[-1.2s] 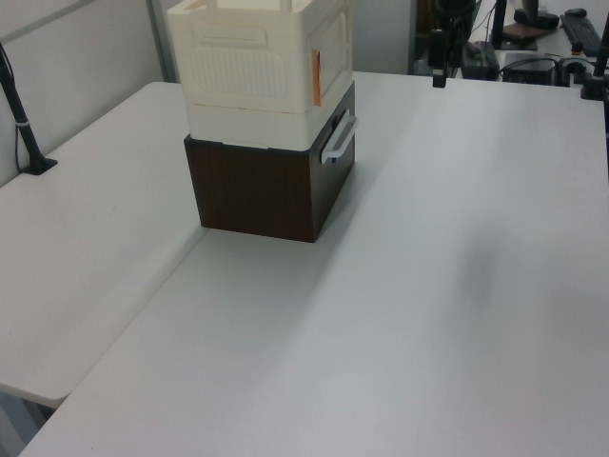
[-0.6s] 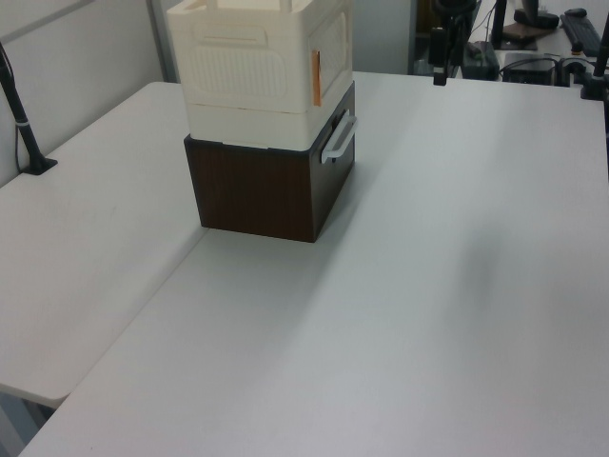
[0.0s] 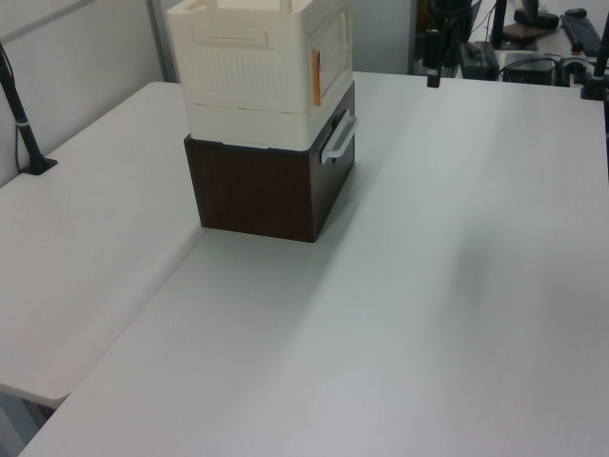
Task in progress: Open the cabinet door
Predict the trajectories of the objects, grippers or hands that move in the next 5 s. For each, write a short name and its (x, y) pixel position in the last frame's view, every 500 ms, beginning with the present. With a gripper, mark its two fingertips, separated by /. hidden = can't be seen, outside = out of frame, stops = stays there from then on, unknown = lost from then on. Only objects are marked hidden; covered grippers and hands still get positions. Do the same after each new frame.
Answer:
cream cabinet door with orange handle: (330, 54) (330, 54) (330, 54) (330, 54) (330, 54) (330, 54) (331, 54) (337, 55) (356, 55) (369, 54) (375, 53)
gripper: (449, 68)/(434, 87) (399, 61)/(387, 80) (353, 39)/(339, 55) (334, 49)/(322, 61) (327, 62)/(318, 72) (318, 61)/(311, 70) (317, 64)/(314, 68) (337, 71)/(334, 74) (383, 62)/(378, 70) (435, 29)/(427, 46) (412, 1)/(402, 16)

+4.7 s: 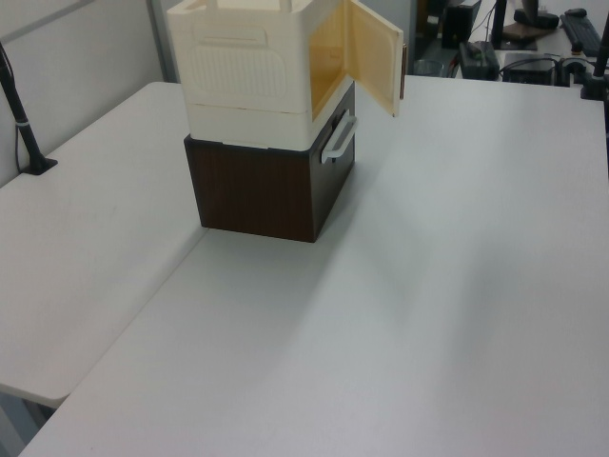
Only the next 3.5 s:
cream cabinet door with orange handle: (373, 53) (376, 52) (379, 51) (405, 41) (408, 28) (408, 37) stops
gripper: (435, 17)/(428, 33) (394, 2)/(382, 16) (385, 24)/(373, 40) (415, 21)/(412, 39) (432, 9)/(429, 27) (432, 20)/(429, 39) (442, 33)/(435, 51) (442, 63)/(429, 82)

